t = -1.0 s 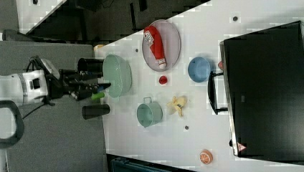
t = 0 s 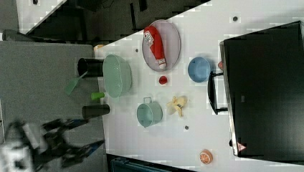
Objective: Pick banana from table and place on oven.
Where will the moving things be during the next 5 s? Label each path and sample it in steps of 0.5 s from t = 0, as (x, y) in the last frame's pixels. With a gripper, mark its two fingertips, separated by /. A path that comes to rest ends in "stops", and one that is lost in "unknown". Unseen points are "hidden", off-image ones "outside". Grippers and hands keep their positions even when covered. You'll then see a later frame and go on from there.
plush peeled banana: (178, 105) (178, 105) (178, 105) (178, 105) (178, 102) (178, 99) (164, 96) (146, 95) (123, 98) (139, 99) (190, 100)
black robot gripper: (89, 121)/(105, 141) (120, 108)/(134, 125) (152, 96)/(164, 109) (164, 95)/(176, 106) (170, 97)/(177, 105) (174, 99)/(178, 104) (160, 96)/(165, 102) (142, 95)/(147, 102) (118, 97)/(124, 106) (132, 99)/(139, 109) (181, 101)/(189, 112)

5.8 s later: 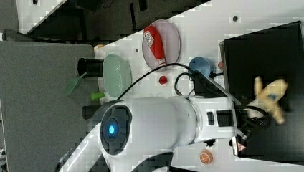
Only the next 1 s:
plush peeled banana: (267, 100) (271, 98) (274, 96)
black robot gripper: (256, 105)/(264, 115) (195, 93)/(211, 107) (149, 84)/(171, 101)

